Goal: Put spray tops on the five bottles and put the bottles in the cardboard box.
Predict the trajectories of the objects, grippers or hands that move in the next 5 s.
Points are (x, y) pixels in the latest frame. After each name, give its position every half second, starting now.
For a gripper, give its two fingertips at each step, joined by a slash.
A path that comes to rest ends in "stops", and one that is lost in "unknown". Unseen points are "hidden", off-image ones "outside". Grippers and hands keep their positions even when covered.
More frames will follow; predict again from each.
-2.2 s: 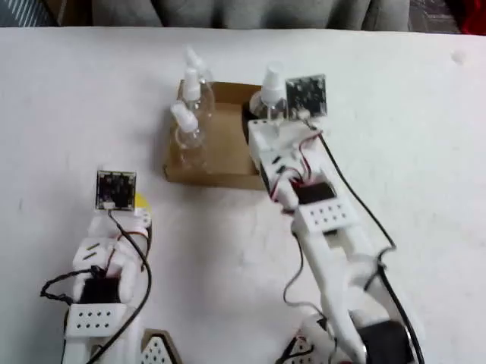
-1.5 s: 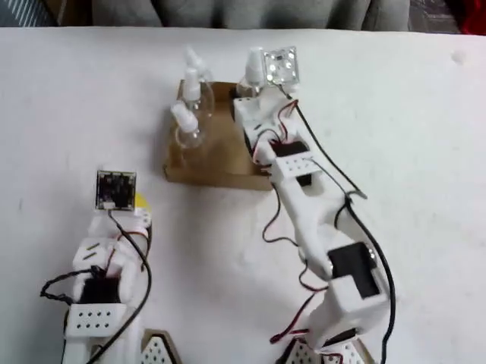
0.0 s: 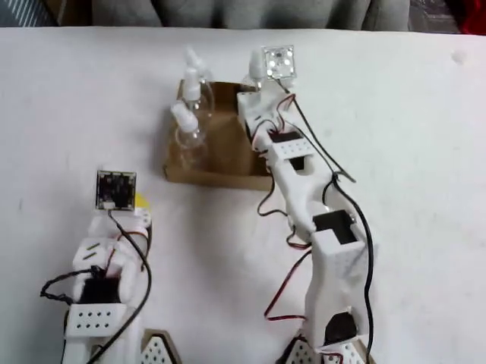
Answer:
right gripper: (241, 86)/(272, 83) (239, 85)/(270, 83) (238, 85)/(270, 83) (237, 85)/(268, 83) (236, 84)/(268, 83) (234, 85)/(267, 83) (231, 93)/(273, 87) (228, 99)/(279, 89) (231, 95)/(283, 85) (233, 91)/(288, 81) (242, 96)/(300, 84)

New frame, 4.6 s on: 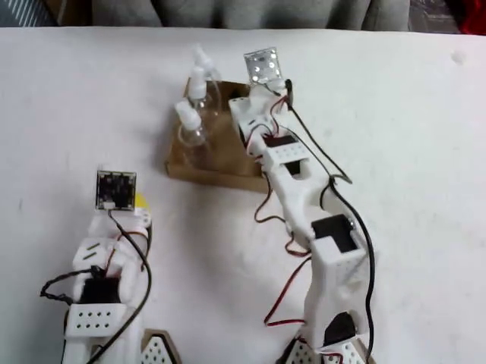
clear plastic bottle: hidden hidden hidden (316, 184) (318, 182) (320, 181) (329, 187) (332, 213) (333, 223) stops
right gripper: (234, 90)/(289, 80) (244, 98)/(302, 86) (260, 117)/(322, 102) (306, 183)/(366, 163) (313, 192)/(369, 174) (311, 188)/(360, 173) (326, 196)/(362, 174) (343, 226)/(358, 193) (355, 222)/(367, 190) (370, 184)/(392, 165) (377, 208)/(402, 194)

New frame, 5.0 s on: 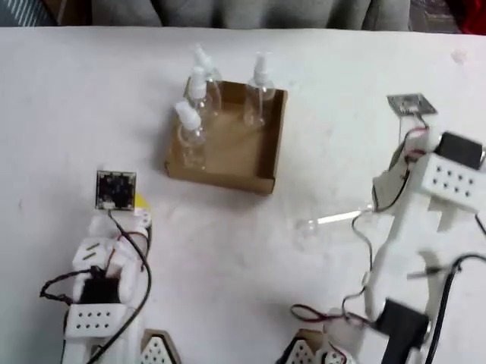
clear plastic bottle: (335, 222) (335, 222) (335, 222) (335, 222) (335, 220) (334, 215) (333, 209) hidden hidden hidden hidden
right gripper: (377, 208)/(402, 194) (368, 195)/(396, 206) (360, 193)/(384, 212) (353, 190)/(372, 219) (347, 189)/(364, 222) (343, 189)/(363, 220) (342, 189)/(364, 218) (344, 195)/(371, 211) (347, 206)/(381, 201) (350, 217)/(388, 197) (361, 223)/(398, 204)

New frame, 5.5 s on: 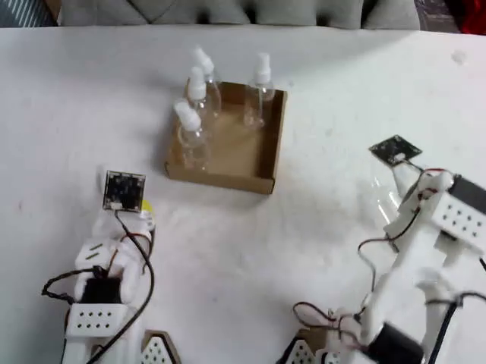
clear plastic bottle: (388, 203) (388, 203) (388, 203) hidden hidden hidden hidden hidden (364, 166) (348, 160) (346, 162)
left gripper: (133, 197)/(141, 198) (133, 197)/(141, 198) (133, 197)/(141, 198) (133, 197)/(141, 198) (133, 197)/(141, 198) (133, 197)/(141, 198) (133, 197)/(141, 198) (133, 197)/(141, 198) (131, 197)/(139, 197) (114, 191)/(123, 192) (77, 174)/(87, 173)
right gripper: (396, 249)/(424, 224) (378, 241)/(414, 216) (379, 218)/(408, 197) (369, 215)/(403, 198) (370, 212)/(399, 199) (375, 205)/(404, 196) (373, 210)/(404, 204) (359, 192)/(392, 193) (344, 160)/(376, 167) (329, 153)/(362, 160) (327, 155)/(360, 162)

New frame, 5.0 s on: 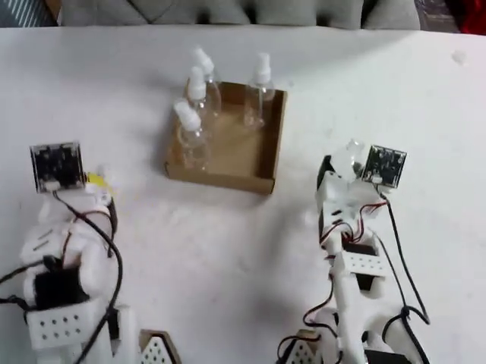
clear plastic bottle: (346, 162) (348, 162) (348, 162) (348, 162) (348, 162) (348, 163) (345, 165) (325, 167) (289, 171) (211, 208) (186, 222)
white spray top with tube: (102, 184) hidden (102, 184) (102, 184) (102, 184) hidden hidden hidden (155, 110) (93, 112) (36, 145)
left gripper: (77, 174)/(87, 173) (93, 170)/(115, 167) (93, 171)/(119, 167) (95, 177)/(122, 174) (98, 186)/(114, 187) (114, 157)/(126, 158) (140, 140)/(153, 142) (146, 126)/(163, 126) (137, 93)/(166, 86) (67, 99)/(100, 86) (4, 148)/(27, 121)
right gripper: (327, 155)/(360, 162) (329, 155)/(361, 162) (329, 155)/(361, 162) (329, 155)/(361, 162) (329, 155)/(361, 162) (329, 157)/(362, 164) (325, 157)/(360, 162) (303, 160)/(341, 157) (263, 174)/(303, 157) (185, 212)/(218, 186) (159, 229)/(187, 200)

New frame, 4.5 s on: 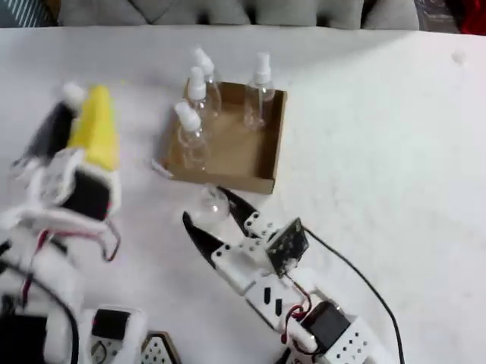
clear plastic bottle: (211, 208) (186, 222) (186, 221) (185, 219) (185, 218) (185, 218) (186, 216) (188, 214) (194, 210) (197, 208) (201, 204)
white spray top with tube: (93, 112) (36, 145) (57, 146) (77, 147) (97, 148) (100, 148) (122, 148) (148, 154) (158, 157) (170, 167) (188, 177)
left gripper: (67, 99)/(100, 86) (4, 148)/(27, 121) (28, 146)/(53, 123) (53, 145)/(78, 125) (77, 143)/(104, 127) (80, 143)/(107, 127) (104, 140)/(130, 128) (131, 142)/(160, 136) (142, 145)/(170, 139) (150, 144)/(176, 140) (155, 141)/(176, 140)
right gripper: (185, 212)/(218, 186) (159, 229)/(187, 200) (161, 228)/(188, 200) (163, 227)/(189, 200) (166, 227)/(191, 200) (166, 227)/(191, 200) (167, 225)/(193, 199) (169, 223)/(195, 197) (174, 218)/(202, 193) (176, 215)/(204, 191) (181, 211)/(210, 187)

